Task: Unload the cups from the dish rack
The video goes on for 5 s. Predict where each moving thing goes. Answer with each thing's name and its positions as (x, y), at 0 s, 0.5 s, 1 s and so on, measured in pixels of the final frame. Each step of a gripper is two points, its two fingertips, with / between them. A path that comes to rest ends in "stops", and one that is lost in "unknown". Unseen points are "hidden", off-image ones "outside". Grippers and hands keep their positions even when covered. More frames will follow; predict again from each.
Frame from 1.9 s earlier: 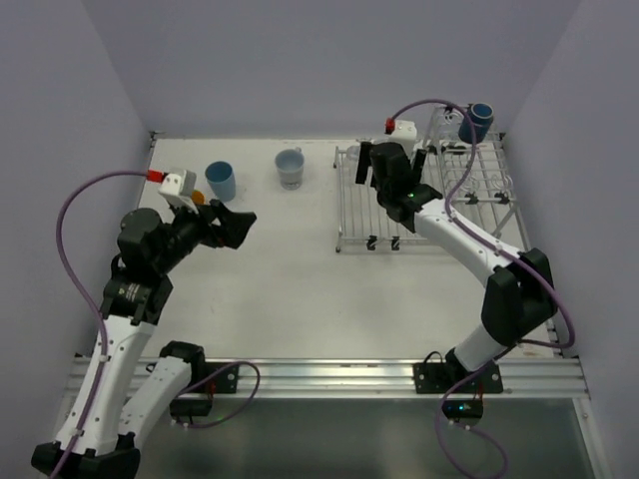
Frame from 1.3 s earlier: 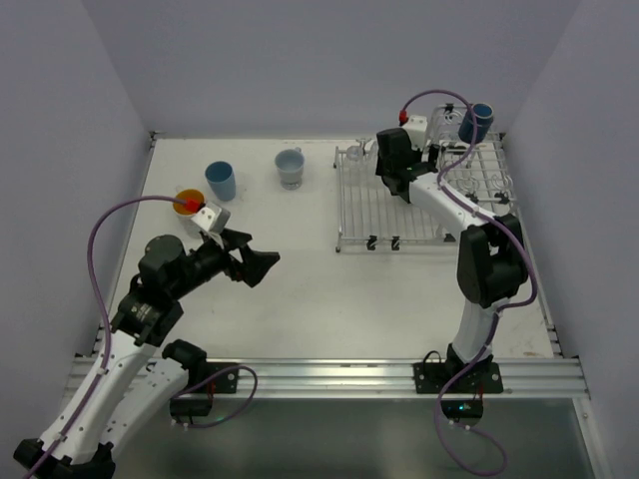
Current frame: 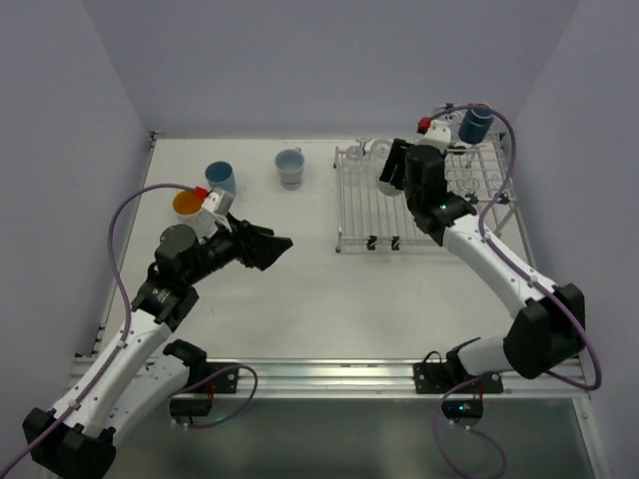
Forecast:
light green cup: (390, 180) (347, 201) (322, 204) (289, 181) (259, 209) (250, 210) (235, 163) (216, 150) (210, 157) (214, 166) (218, 171)
robot's left gripper: (273, 231)/(291, 241) (310, 230)/(319, 233) (317, 214)/(319, 215) (286, 174)/(287, 174) (267, 223)/(268, 223) (262, 207)/(264, 207) (255, 172)/(257, 172) (213, 144)/(215, 144) (222, 153)/(224, 153) (226, 163)/(227, 163) (225, 168)/(234, 168)
robot's right gripper: (390, 162)/(415, 167) (346, 194)/(359, 196) (340, 202)/(348, 205) (335, 220)/(349, 222) (345, 229)/(363, 227) (343, 232)/(363, 230) (343, 232)/(363, 230) (341, 234)/(361, 231) (337, 237)/(358, 235) stops

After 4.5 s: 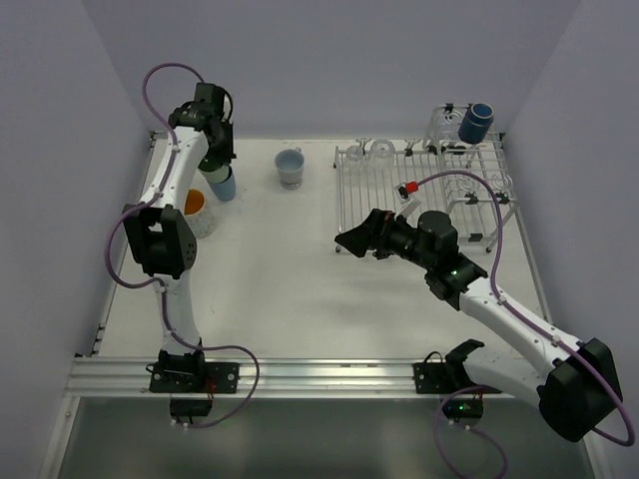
large clear glass: (381, 156) (381, 156) hidden hidden hidden hidden hidden (377, 152) (316, 218) (307, 217) (276, 224)
robot's left gripper: (226, 164)/(228, 164) (224, 168)/(235, 168) (213, 154)/(246, 153) (196, 114)/(234, 114) (257, 239)/(279, 255) (268, 244)/(288, 265) (266, 243)/(288, 261) (278, 233)/(290, 242) (291, 232)/(302, 237) (300, 228)/(300, 228) (280, 208)/(280, 208)
robot's right gripper: (336, 237)/(357, 236) (336, 237)/(356, 236) (337, 223)/(360, 222) (350, 177)/(385, 179) (350, 144)/(384, 149) (371, 145)/(402, 152) (376, 153)/(398, 158) (378, 144)/(404, 150) (318, 212)/(330, 217) (311, 214)/(318, 221) (317, 233)/(331, 236)

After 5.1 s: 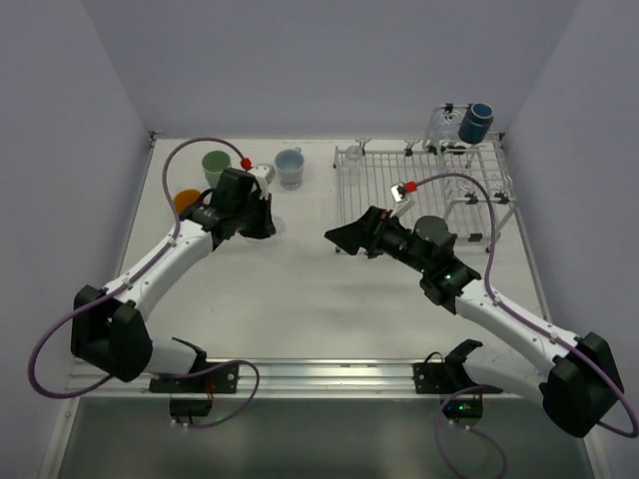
large clear glass: (267, 227) (251, 245) stops
small clear glass: (353, 158) (353, 158) (353, 158) (353, 158) (353, 158) (353, 158) hidden hidden hidden (342, 171) (328, 202)
robot's left gripper: (273, 230)/(273, 230) (262, 249)/(262, 249) (262, 244)/(266, 245) (251, 228)/(278, 239) (222, 173)/(263, 178) (219, 217)/(256, 224) (225, 214)/(261, 225) (229, 217)/(264, 227) (263, 216)/(285, 224) (301, 215)/(311, 218) (306, 211)/(315, 213)
robot's right gripper: (327, 233)/(344, 233) (344, 244)/(369, 240) (344, 248)/(370, 244) (345, 248)/(370, 243) (339, 237)/(366, 235) (330, 161)/(362, 162) (345, 154)/(374, 155) (345, 157)/(366, 158) (355, 161)/(372, 162) (337, 181)/(345, 185) (330, 197)/(334, 201)

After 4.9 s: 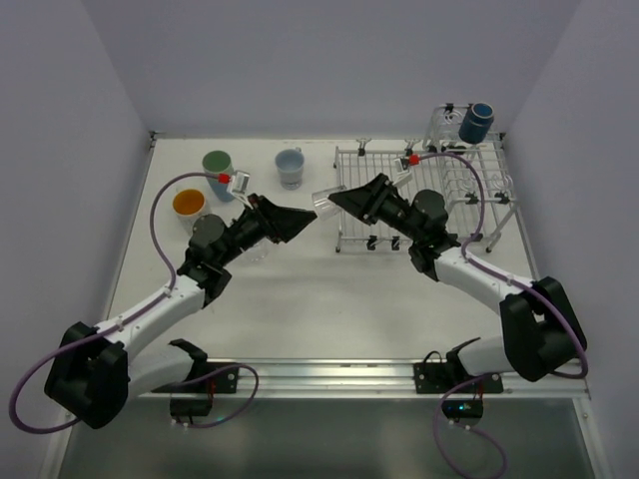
large clear glass: (251, 241) (251, 241) (251, 241) (251, 241) (251, 241) (251, 241) (251, 241) (253, 244) (263, 245) stops
small clear glass: (329, 202) (323, 204) (321, 203) (273, 183) hidden (240, 223) (247, 234) (253, 241) (263, 242) stops
robot's left gripper: (306, 211)/(315, 214) (315, 210)/(317, 210) (314, 208)/(314, 208) (271, 189)/(271, 189) (243, 230)/(243, 230) (251, 223)/(251, 223) (256, 236)/(256, 236) (256, 242)/(264, 244) (235, 219)/(270, 228) (229, 198)/(267, 205) (244, 226)/(276, 240)
robot's right gripper: (330, 196)/(335, 200) (324, 199)/(328, 204) (322, 199)/(324, 204) (319, 211)/(330, 217) (343, 199)/(369, 196) (346, 208)/(373, 205) (347, 210)/(374, 207) (354, 206)/(383, 205) (409, 154)/(448, 159) (463, 106)/(505, 119) (454, 110)/(493, 118)

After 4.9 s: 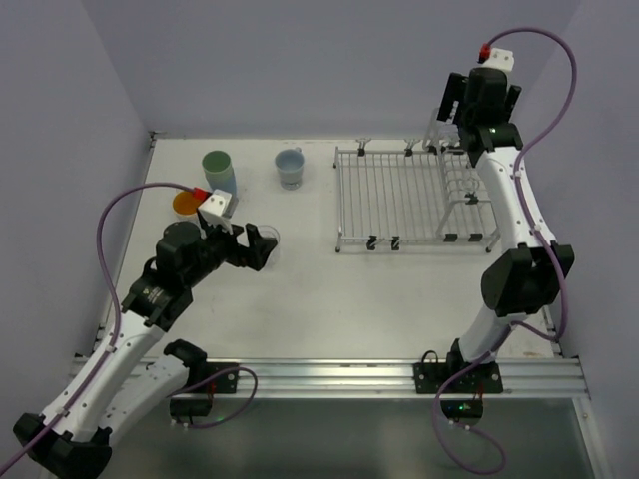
dark blue mug: hidden hidden (460, 120) (391, 159) (357, 183) (357, 181) (350, 180) (338, 174) hidden (283, 193) (274, 204)
robot's left gripper: (243, 227)/(275, 240) (251, 225)/(282, 238) (276, 208)/(301, 220) (320, 182)/(333, 189) (332, 180)/(343, 185) (327, 178)/(338, 185) (344, 194)/(351, 196) (344, 192)/(345, 192) (308, 186)/(309, 187) (291, 198)/(292, 199) (282, 209)/(283, 209)
robot's right gripper: (454, 107)/(493, 115) (459, 115)/(496, 122) (458, 109)/(485, 115) (370, 155)/(382, 162) (347, 171)/(351, 178) (347, 168)/(352, 175) (343, 170)/(347, 178) (341, 177)/(347, 187) (361, 202)/(377, 207) (370, 231)/(389, 232) (369, 234)/(389, 235)

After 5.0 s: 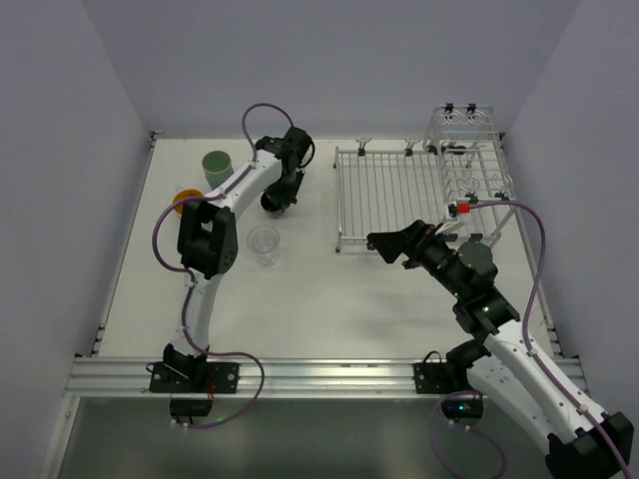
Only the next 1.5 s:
robot's left gripper: (282, 209)/(283, 209) (278, 203)/(289, 206) (267, 185)/(298, 194) (202, 134)/(246, 134)
robot's right gripper: (369, 234)/(389, 235) (367, 235)/(388, 236) (371, 229)/(393, 229) (413, 224)/(441, 221)

